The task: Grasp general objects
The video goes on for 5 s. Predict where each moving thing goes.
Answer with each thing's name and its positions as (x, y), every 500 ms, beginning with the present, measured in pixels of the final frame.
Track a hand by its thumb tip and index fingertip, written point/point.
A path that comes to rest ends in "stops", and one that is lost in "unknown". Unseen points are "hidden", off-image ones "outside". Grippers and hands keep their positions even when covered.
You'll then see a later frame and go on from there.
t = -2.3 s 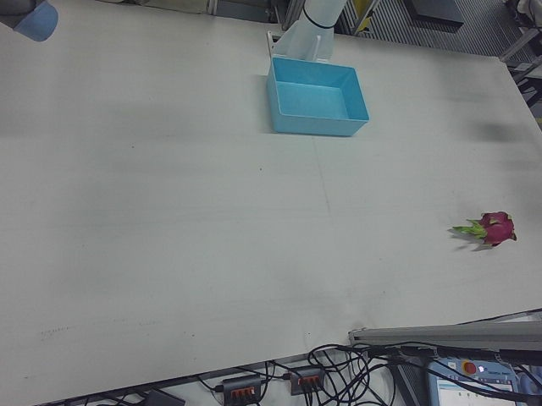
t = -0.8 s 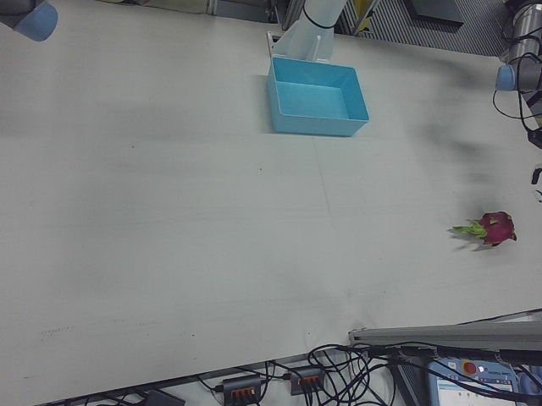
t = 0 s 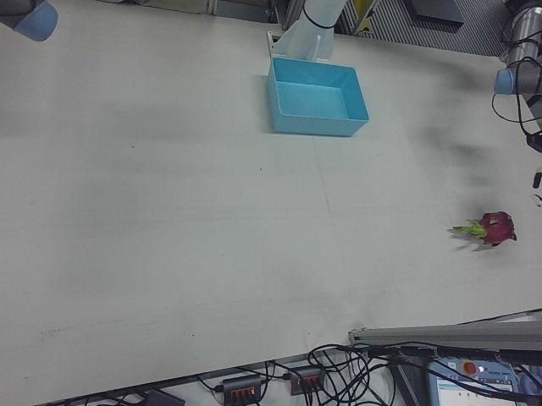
white five-fingered robot hand: (535, 187)/(537, 205) (535, 187)/(536, 204) (535, 186)/(536, 204) (529, 190)/(532, 209) (521, 198)/(528, 218) (512, 205)/(523, 227) (503, 209)/(510, 230) (494, 212)/(493, 230) (489, 214)/(486, 231) stops

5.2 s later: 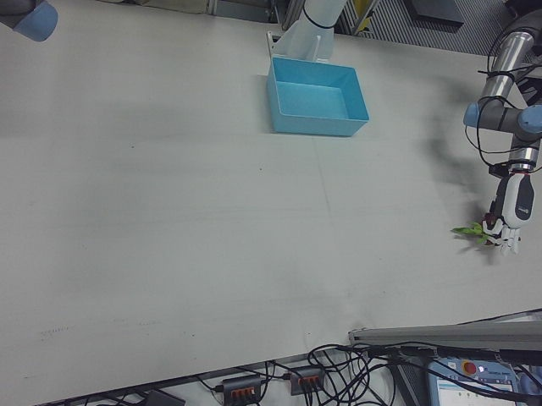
pink dragon fruit: (491, 228) (496, 216) (500, 205) (502, 204) (503, 203) stops
white five-fingered robot hand: (488, 217)/(488, 234) (490, 211)/(489, 233) (491, 205)/(491, 232) (495, 202)/(493, 223) (499, 199)/(496, 214) (500, 195)/(494, 215) (510, 194)/(503, 213) (519, 195)/(513, 209) (516, 195)/(510, 210) (514, 194)/(507, 211) (513, 194)/(506, 213)

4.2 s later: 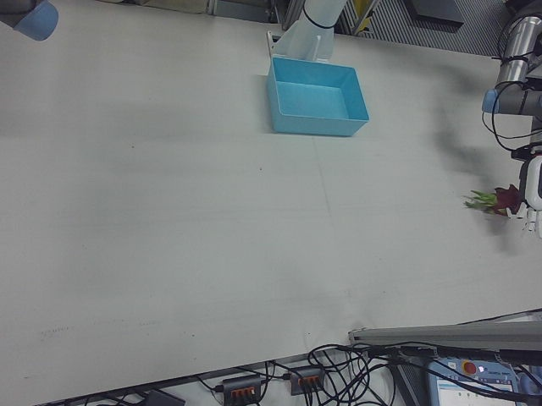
pink dragon fruit: (504, 201) (504, 201) (504, 200) (504, 200) (504, 200) (504, 200) (504, 200) (505, 200) (504, 200) (501, 193) (497, 186)
white five-fingered robot hand: (515, 195)/(508, 211) (513, 194)/(507, 212) (512, 194)/(505, 213) (511, 194)/(504, 214) (510, 195)/(503, 216) (509, 195)/(502, 216) (508, 195)/(502, 211) (508, 195)/(503, 206) (508, 194)/(506, 201) (507, 187)/(506, 193) (507, 179)/(506, 185)

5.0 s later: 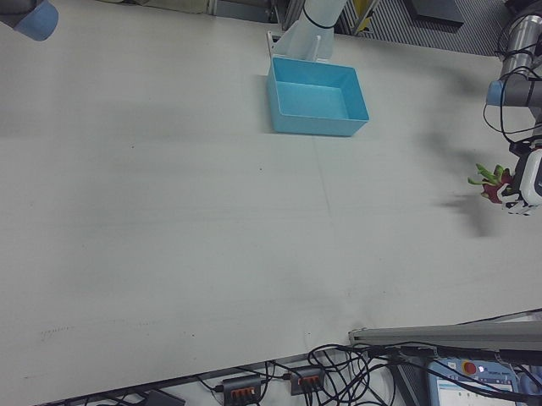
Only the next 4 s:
pink dragon fruit: (497, 185) (484, 150) (457, 114) (402, 76) (364, 58) (351, 73) (338, 87) (334, 95) (337, 97)
white five-fingered robot hand: (506, 178)/(506, 184) (495, 142)/(493, 148) (467, 107)/(465, 110) (404, 73)/(403, 72) (362, 53)/(359, 48) (353, 54)/(343, 47) (343, 55)/(326, 45) (362, 73)/(348, 63) (408, 107)/(405, 101)

